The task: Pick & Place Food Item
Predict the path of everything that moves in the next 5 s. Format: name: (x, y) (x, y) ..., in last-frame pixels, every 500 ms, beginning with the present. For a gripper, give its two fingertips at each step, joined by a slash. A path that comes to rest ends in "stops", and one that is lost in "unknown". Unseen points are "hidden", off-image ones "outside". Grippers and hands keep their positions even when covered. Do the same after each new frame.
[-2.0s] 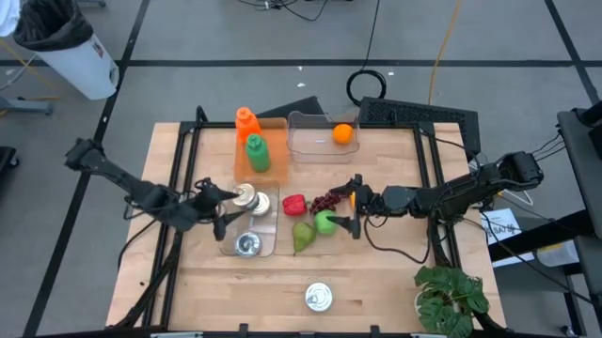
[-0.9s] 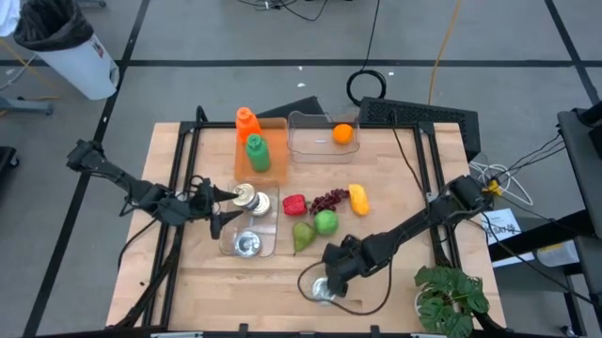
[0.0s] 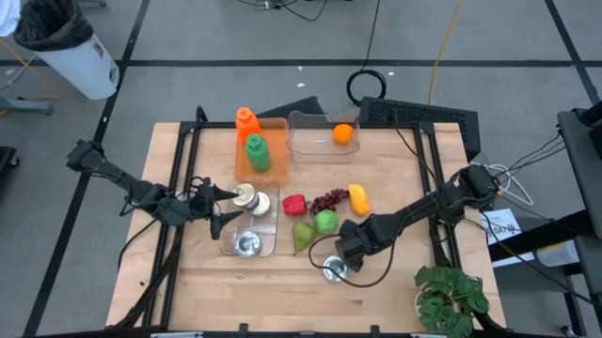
silver pull-tab can: (335, 269) (334, 269) (340, 265) (343, 258) (348, 250) (359, 243) (354, 247) (348, 250) stops
robot's left gripper: (239, 195)/(243, 212) (239, 195)/(243, 212) (239, 195)/(243, 212) (239, 195)/(243, 212) (239, 196)/(243, 212) (239, 195)/(243, 213) (240, 195)/(244, 210) (244, 198)/(250, 211) (253, 200)/(259, 214) stops
robot's right gripper: (354, 254)/(366, 235) (344, 260)/(355, 241) (351, 250)/(364, 230) (358, 240)/(373, 223) (364, 238)/(380, 222) (372, 231)/(389, 216) (374, 228)/(391, 213) (353, 243)/(368, 228) (344, 238)/(358, 222) (346, 253)/(356, 233) (347, 261)/(357, 242)

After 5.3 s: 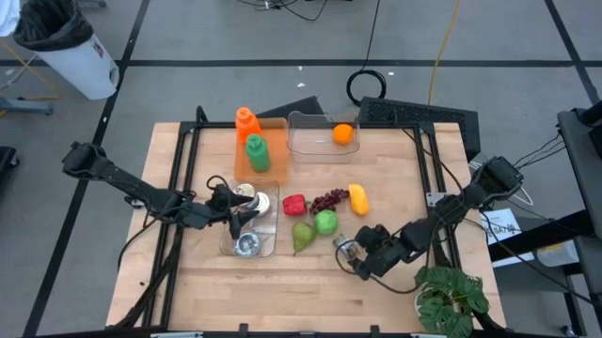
silver pull-tab can: (346, 247) (338, 243) (329, 238) (326, 235) (323, 233) (289, 228) (262, 229) (248, 236) (246, 242) (246, 246) (246, 249)
robot's left gripper: (253, 198)/(259, 212) (254, 199)/(259, 211) (273, 212)/(273, 230) (305, 219)/(306, 238) (318, 224)/(317, 242) (298, 224)/(297, 235) (246, 225)/(247, 235) (246, 227)/(248, 243) (248, 228)/(252, 253) (249, 225)/(253, 251) (248, 215)/(253, 242)
robot's right gripper: (348, 262)/(359, 244) (344, 257)/(349, 246) (331, 243)/(332, 234) (322, 236)/(323, 227) (322, 237)/(322, 227) (325, 248)/(324, 232) stops

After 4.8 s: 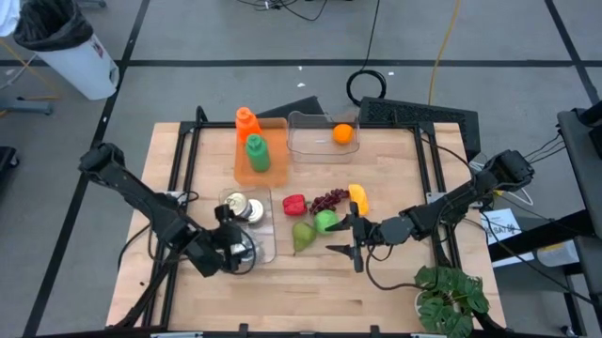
yellow mango: (358, 199) (358, 199) (358, 199) (358, 199) (357, 199) (353, 194) (337, 169) (325, 136) (320, 129) (313, 138) (307, 142)
robot's left gripper: (249, 221)/(254, 247) (240, 204)/(247, 231) (224, 181)/(231, 204) (225, 180)/(232, 205) (231, 178)/(241, 202) (232, 177)/(243, 200) (242, 187)/(245, 214) (242, 175)/(248, 200) stops
robot's right gripper: (325, 245)/(324, 230) (325, 245)/(325, 231) (325, 230)/(327, 215) (350, 199)/(362, 187) (351, 201)/(363, 192) (354, 200)/(363, 192) (329, 175)/(336, 166) (318, 136)/(326, 128) (314, 135)/(326, 124) (307, 161)/(315, 144) (316, 201)/(322, 183)

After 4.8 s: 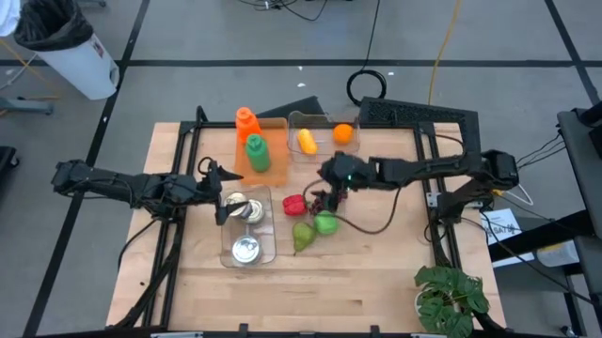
purple grape bunch: (327, 201) (327, 201) (327, 201) (327, 201) (324, 200) (326, 195) (331, 190) (331, 195) (331, 198) (324, 186) (316, 175)
robot's right gripper: (311, 190)/(317, 171) (328, 198)/(336, 182) (333, 204)/(339, 187) (335, 203)/(340, 190) (327, 193)/(328, 191) (318, 184)/(318, 184) (322, 158)/(322, 157) (322, 196)/(327, 181) (329, 200)/(333, 190) (330, 199)/(330, 198) (316, 174)/(316, 174)

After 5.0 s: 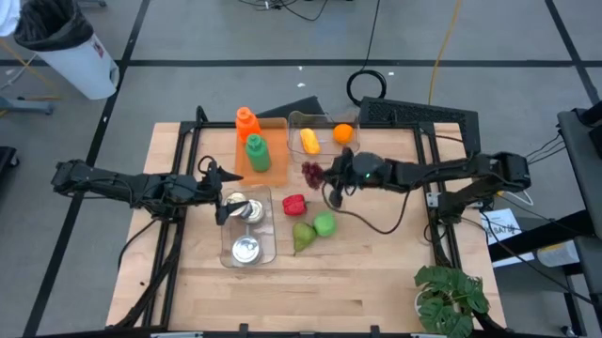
purple grape bunch: (316, 175) (317, 166) (318, 157) (319, 148) stops
robot's right gripper: (316, 174)/(316, 174) (327, 135)/(327, 135) (322, 144)/(327, 137) (311, 192)/(314, 179) (313, 191)/(316, 180) (316, 187)/(318, 180) (316, 187)/(320, 177) (317, 188)/(319, 182) (317, 185)/(317, 184) (312, 188)/(315, 179) (309, 190)/(313, 180)

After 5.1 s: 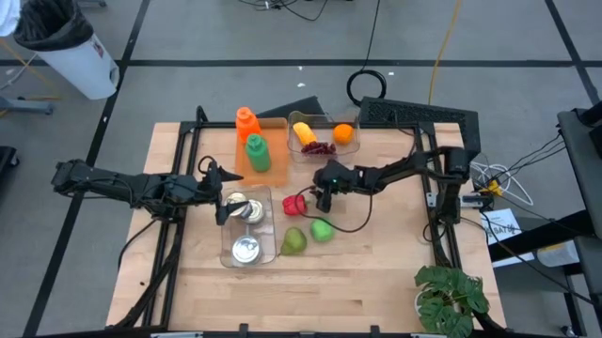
red bell pepper: (294, 205) (294, 205) (294, 205) (294, 205) (294, 205) (294, 205) (294, 205) (294, 205) (308, 182) (324, 155) (342, 133)
robot's right gripper: (310, 191)/(313, 181) (310, 190)/(312, 183) (309, 184)/(309, 183) (326, 145)/(326, 144) (327, 147)/(334, 138) (308, 204)/(309, 191) (304, 206)/(305, 195) (306, 203)/(306, 198) (306, 201)/(306, 200) (316, 166)/(316, 165) (354, 132)/(354, 131)

